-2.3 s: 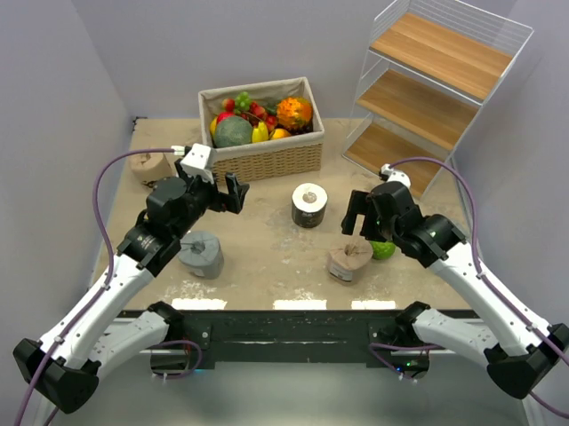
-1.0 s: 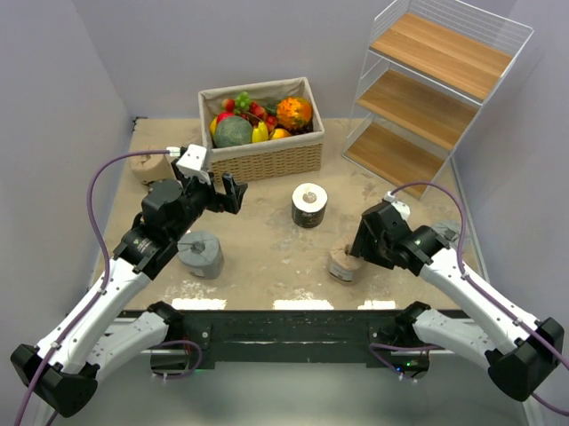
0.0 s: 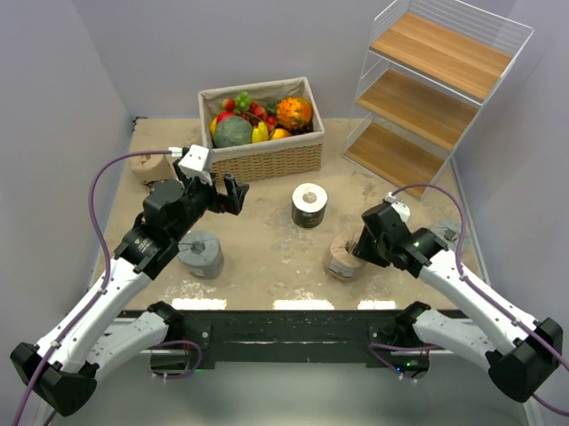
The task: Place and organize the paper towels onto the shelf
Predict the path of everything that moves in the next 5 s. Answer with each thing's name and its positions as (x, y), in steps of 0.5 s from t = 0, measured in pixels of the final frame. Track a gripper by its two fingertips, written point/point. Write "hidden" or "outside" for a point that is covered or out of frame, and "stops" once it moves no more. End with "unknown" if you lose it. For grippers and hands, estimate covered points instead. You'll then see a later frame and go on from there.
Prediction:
brown wrapped paper roll: (347, 256) (358, 153) (417, 58) (442, 30) (433, 27) (428, 21) (426, 16) stops
robot's left gripper: (216, 174)/(248, 184) (213, 174)/(246, 183) (213, 174)/(246, 183) (214, 174)/(246, 183) (213, 174)/(246, 183) (213, 174)/(246, 183) (212, 174)/(245, 182) (207, 174)/(241, 181) stops
robot's right gripper: (355, 251)/(366, 255) (366, 152)/(377, 157) (433, 53)/(443, 62) (458, 32)/(466, 42) (442, 21)/(456, 38) (450, 0)/(464, 21) (422, 51)/(439, 65) (346, 182)/(364, 188) (319, 194)/(339, 200) (310, 202)/(330, 206) (317, 200)/(327, 203)

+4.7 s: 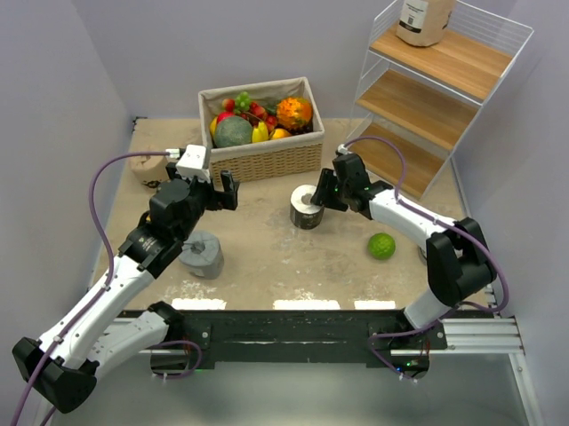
black wrapped paper roll: (307, 207) (318, 206) (340, 191) (366, 154) (382, 111) (393, 93) (392, 89) (392, 86) stops
robot's left gripper: (204, 175)/(238, 181) (205, 175)/(238, 181) (206, 176)/(239, 182) (206, 175)/(239, 182) (205, 175)/(239, 182) (205, 175)/(239, 182) (205, 175)/(239, 182) (205, 175)/(239, 182) (205, 175)/(239, 182) (198, 178)/(233, 180) (164, 177)/(191, 165)
robot's right gripper: (312, 201)/(325, 204) (327, 200)/(337, 202) (348, 193)/(358, 197) (377, 152)/(385, 160) (391, 114)/(398, 123) (401, 96)/(407, 107) (400, 93)/(406, 103) (401, 86)/(408, 98) (410, 76)/(420, 92) (375, 118)/(393, 130) (348, 188)/(375, 189)

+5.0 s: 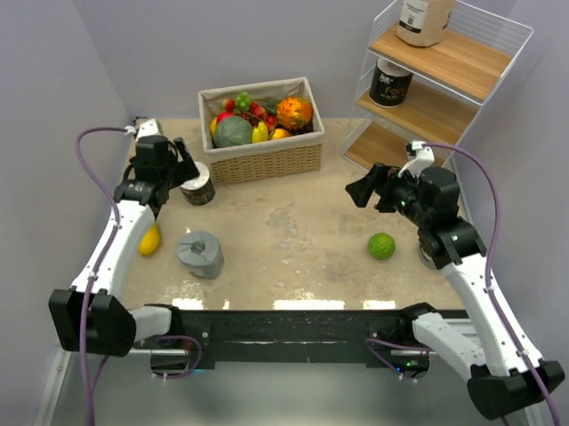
black wrapped paper roll: (196, 184) (196, 184) (196, 184) (196, 184) (195, 190) (261, 219) (292, 231) stops
robot's left gripper: (166, 178)/(194, 167) (166, 175)/(189, 162) (172, 182)/(193, 171) (177, 184)/(190, 177) (177, 186)/(187, 182) (234, 208)/(243, 207) (274, 219)/(289, 220) (248, 168)/(279, 172) (183, 183)/(219, 180) (158, 186)/(195, 176) (161, 184)/(198, 175)
robot's right gripper: (348, 186)/(375, 188) (346, 196)/(372, 194) (346, 195)/(372, 194) (346, 195)/(371, 194) (348, 198)/(374, 196) (354, 201)/(381, 203) (353, 207)/(378, 213) (330, 214)/(352, 219) (273, 224)/(297, 218) (272, 229)/(294, 223) (277, 233)/(290, 228)

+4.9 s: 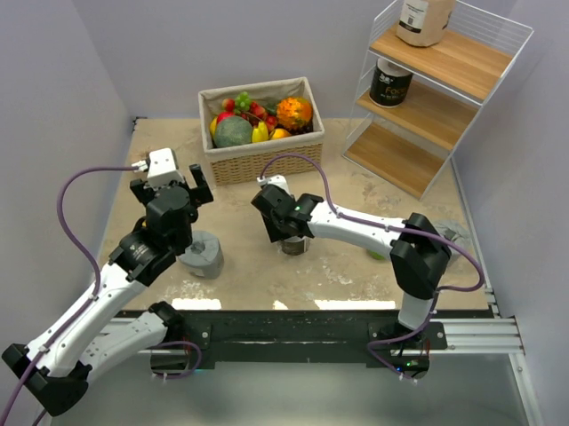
black wrapped paper roll: (293, 232) (303, 205) (364, 140) (408, 116) (416, 108) (430, 110) (435, 113) (440, 114) (444, 113) stops
robot's right gripper: (276, 233)/(290, 228) (291, 212)/(299, 205) (349, 145)/(359, 136) (386, 126)/(397, 117) (395, 117)/(406, 108) (409, 108)/(424, 97) (413, 106)/(425, 97) (420, 108)/(429, 101) (425, 103)/(433, 95) (420, 102)/(434, 89) (422, 119)/(430, 113)

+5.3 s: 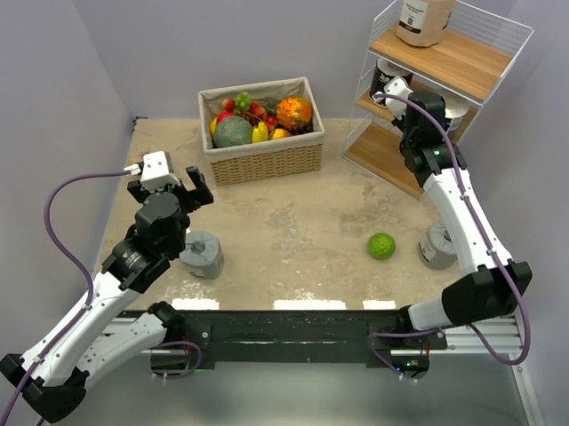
gray wrapped paper roll: (201, 254) (201, 254) (201, 254) (201, 254) (202, 254) (219, 249) (263, 237) (284, 233) stops
robot's left gripper: (164, 182)/(201, 174) (164, 182)/(201, 173) (166, 186)/(203, 177) (186, 220)/(219, 212) (196, 246)/(225, 240) (218, 241)/(229, 240) (278, 227)/(287, 231) (284, 201)/(311, 214) (179, 193)/(207, 184) (175, 202)/(203, 191) (173, 202)/(201, 191)
robot's right gripper: (432, 123)/(438, 118) (434, 112)/(439, 109) (414, 118)/(425, 112) (363, 173)/(379, 172) (357, 186)/(374, 186) (356, 189)/(374, 189) (366, 190)/(384, 190) (359, 193)/(376, 192) (295, 211)/(311, 204) (260, 229)/(279, 218) (264, 236)/(281, 226)

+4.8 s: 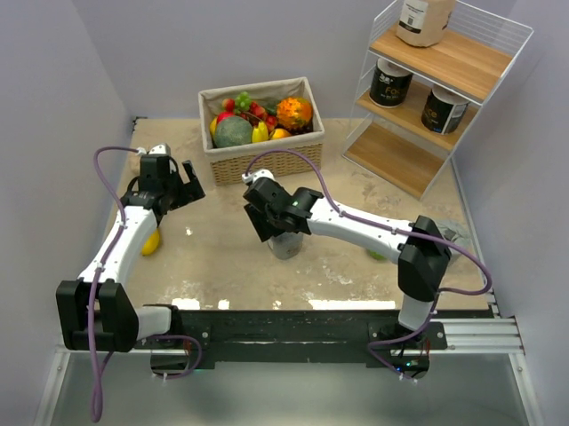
gray wrapped paper roll: (284, 233) (286, 232) (344, 179) (367, 154) (372, 144) (371, 145) (380, 136) stops
robot's right gripper: (264, 232)/(282, 222) (273, 234)/(282, 227) (328, 186)/(336, 179) (358, 161)/(364, 154) (361, 150)/(368, 142) (359, 155)/(365, 145) (362, 145)/(371, 130) (329, 155)/(342, 141) (374, 185)/(396, 185) (436, 202)/(459, 214) (433, 218)/(457, 231)

